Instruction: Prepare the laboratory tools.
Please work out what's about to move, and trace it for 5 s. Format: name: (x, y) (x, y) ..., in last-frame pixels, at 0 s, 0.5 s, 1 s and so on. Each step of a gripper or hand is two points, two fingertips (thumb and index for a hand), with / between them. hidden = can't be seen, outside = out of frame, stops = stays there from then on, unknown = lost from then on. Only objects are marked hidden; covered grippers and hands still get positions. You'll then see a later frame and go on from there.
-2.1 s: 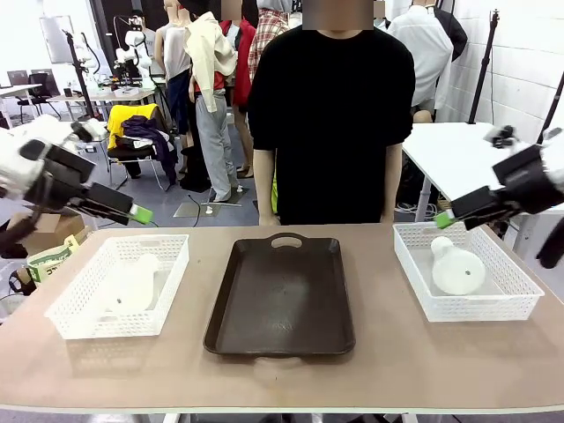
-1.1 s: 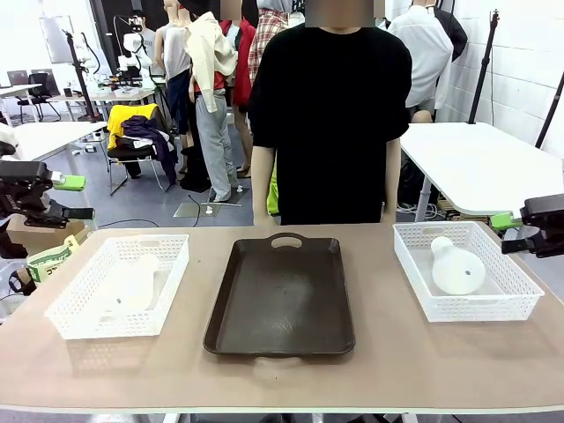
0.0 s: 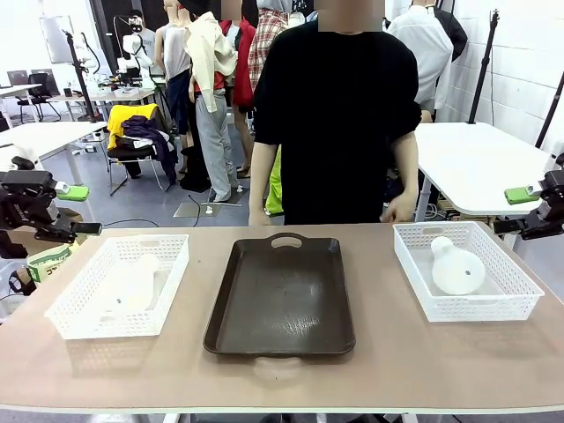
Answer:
hand on the left: (271, 226)/(262, 240) (278, 224)/(268, 235) (282, 225)/(272, 236) (281, 226)/(272, 238) (280, 227)/(271, 239) (280, 228)/(271, 240) stops
robot's right gripper: (494, 229)/(506, 198) (494, 229)/(507, 198) (494, 229)/(506, 198) (494, 229)/(506, 198) (495, 227)/(505, 197) (496, 205)/(473, 184) (477, 212)/(441, 204) (472, 226)/(435, 221) (468, 238)/(431, 237) (464, 243)/(428, 242) (465, 248)/(429, 247)

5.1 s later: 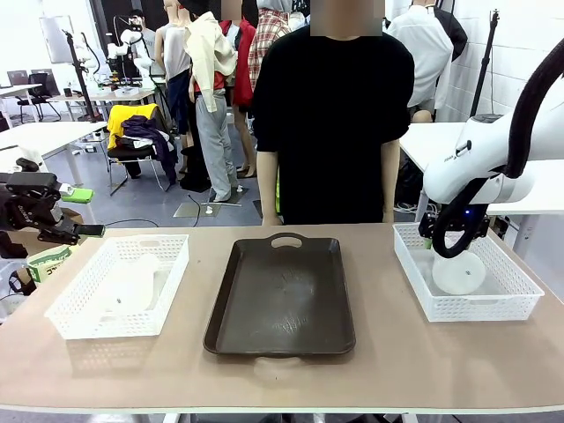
translucent white conical flask: (457, 266) (458, 265) (460, 264) (460, 264) (460, 264) (460, 264) (461, 262) (461, 263) (462, 264) (463, 259) (471, 250)
hand on the left: (283, 230)/(274, 242) (283, 230)/(274, 242) (283, 230)/(274, 242) (282, 230)/(273, 242) (281, 230)/(272, 242) (281, 230)/(272, 242) (282, 230)/(273, 242) (284, 229)/(276, 241) (287, 228)/(279, 240) (289, 226)/(281, 237) (298, 216)/(290, 222)
robot's right gripper: (465, 249)/(429, 248) (455, 253)/(429, 253) (454, 251)/(433, 251) (453, 251)/(432, 251) (453, 251)/(432, 251) (453, 251)/(432, 251) (460, 243)/(437, 242) (463, 240)/(440, 240) (459, 244)/(436, 244) (465, 232)/(441, 232) (476, 218)/(451, 217)

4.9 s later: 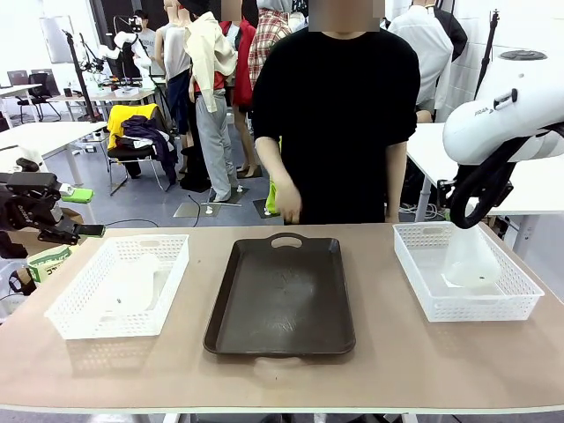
translucent white conical flask: (470, 252) (476, 243) (476, 243) (476, 242) (447, 203) (388, 184) (331, 198) (307, 216) (301, 220) stops
hand on the left: (297, 220)/(289, 225) (303, 197)/(292, 211) (301, 201)/(288, 217) (300, 204)/(285, 222) (295, 202)/(281, 219) (272, 188)/(250, 189) (240, 166)/(204, 138) (233, 163)/(190, 116) (229, 166)/(190, 122) (226, 170)/(203, 126) (214, 181)/(200, 144)
robot's right gripper: (475, 220)/(450, 220) (483, 207)/(457, 207) (483, 210)/(457, 209) (482, 206)/(456, 206) (457, 165)/(431, 168) (388, 137)/(364, 143) (311, 172)/(289, 179) (296, 183)/(274, 190) stops

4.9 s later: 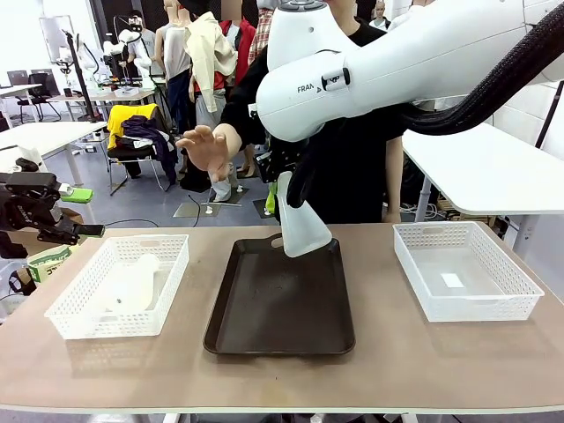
translucent white conical flask: (301, 220) (301, 220) (301, 220) (301, 220) (301, 220) (298, 213) (279, 193) (249, 178) (248, 174) (258, 187) (259, 207)
hand on the left: (224, 176)/(202, 130) (176, 199)/(195, 204) (229, 181)/(189, 207) (226, 197)/(185, 188) (250, 192)/(223, 190) (275, 217)/(264, 224) (264, 227)/(256, 238) (253, 227)/(245, 240) (250, 226)/(242, 240) (253, 227)/(246, 240) (256, 229)/(248, 241)
robot's right gripper: (295, 184)/(274, 191) (295, 184)/(274, 191) (295, 184)/(274, 191) (295, 184)/(274, 191) (295, 184)/(274, 191) (292, 182)/(272, 189) (269, 150)/(253, 162) (220, 139)/(208, 153) (245, 143)/(237, 157) (246, 144)/(239, 158) (255, 171)/(249, 181)

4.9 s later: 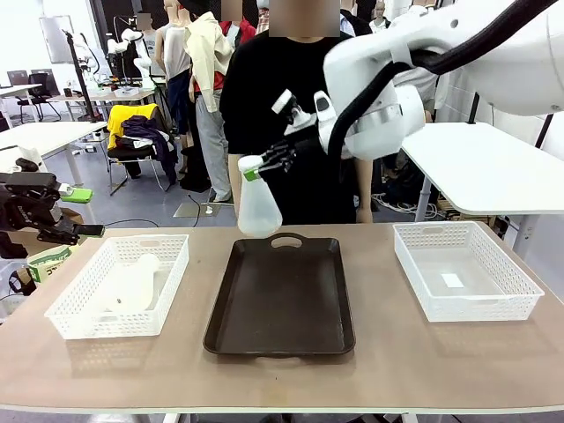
translucent white conical flask: (258, 201) (262, 230) (272, 248) (276, 251) stops
robot's right gripper: (252, 164)/(246, 175) (259, 194)/(254, 203) (266, 213)/(262, 222) (270, 217)/(265, 227) (277, 213)/(269, 228) (281, 215)/(274, 231) (282, 215)/(274, 230) (282, 215)/(274, 230) (303, 213)/(297, 225) (361, 198)/(355, 210) (397, 200)/(388, 211)

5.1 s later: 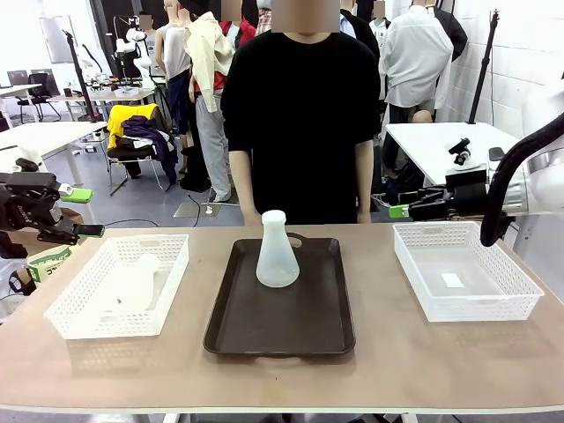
hand on the left: (264, 225)/(257, 238) (292, 204)/(277, 219) (215, 200)/(192, 212) (196, 204)/(163, 215) (195, 204)/(163, 214) (196, 204)/(165, 215) (201, 205)/(170, 216) (205, 204)/(175, 216) (206, 205)/(178, 216) (227, 209)/(205, 218) (253, 212)/(240, 221)
robot's left gripper: (92, 199)/(103, 231) (92, 199)/(103, 231) (92, 199)/(103, 231) (92, 199)/(103, 231) (92, 199)/(103, 231) (101, 198)/(104, 223) (119, 195)/(90, 200) (131, 243)/(94, 241) (154, 252)/(119, 251) (160, 261)/(128, 260) (162, 268)/(130, 268)

